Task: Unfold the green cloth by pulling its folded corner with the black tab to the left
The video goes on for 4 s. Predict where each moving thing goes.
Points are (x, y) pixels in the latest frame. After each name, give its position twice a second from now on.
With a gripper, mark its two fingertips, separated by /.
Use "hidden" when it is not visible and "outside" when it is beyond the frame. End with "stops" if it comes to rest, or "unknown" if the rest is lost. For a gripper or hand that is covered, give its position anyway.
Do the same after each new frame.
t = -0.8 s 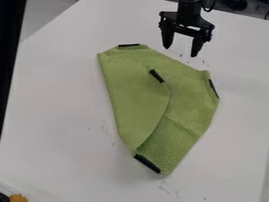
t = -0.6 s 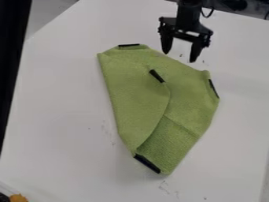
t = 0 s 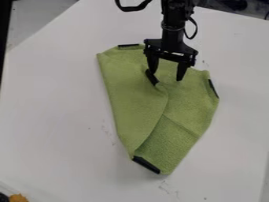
green cloth: (157, 102) (157, 102) (157, 102) (157, 102) (157, 102) (157, 102) (157, 101) (155, 100) (149, 102)
black robot gripper: (152, 73)/(179, 81) (147, 71)/(174, 78) (145, 77)/(171, 83) (154, 80)/(163, 82) (158, 80)/(161, 81) (154, 82)/(162, 83) (150, 83)/(163, 85) (148, 79)/(158, 80) (125, 72)/(132, 72)

